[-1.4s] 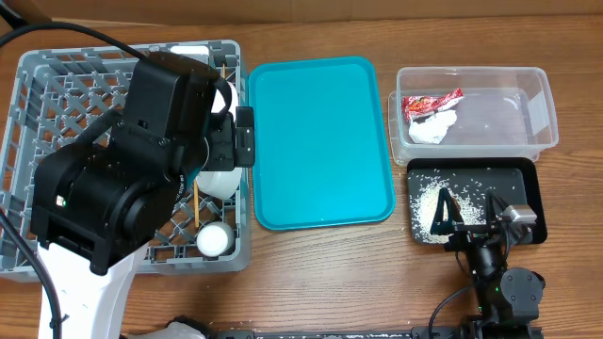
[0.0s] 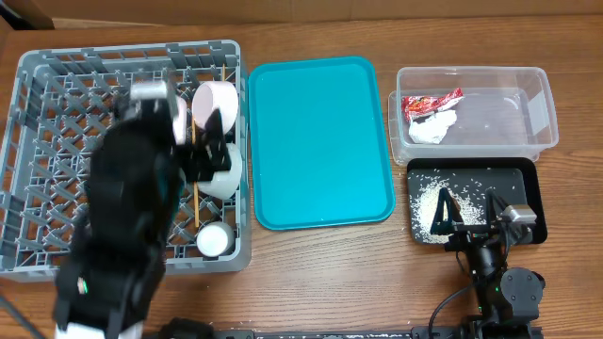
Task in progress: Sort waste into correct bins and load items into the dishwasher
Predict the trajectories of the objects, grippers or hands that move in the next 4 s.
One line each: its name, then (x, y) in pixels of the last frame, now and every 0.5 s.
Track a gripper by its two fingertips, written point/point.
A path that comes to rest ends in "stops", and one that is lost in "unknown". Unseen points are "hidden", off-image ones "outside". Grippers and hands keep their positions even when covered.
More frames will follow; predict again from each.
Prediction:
robot's left gripper: (152, 116)/(216, 112) (155, 172)/(214, 175) (166, 191)/(220, 195) (172, 197)/(224, 202) stops

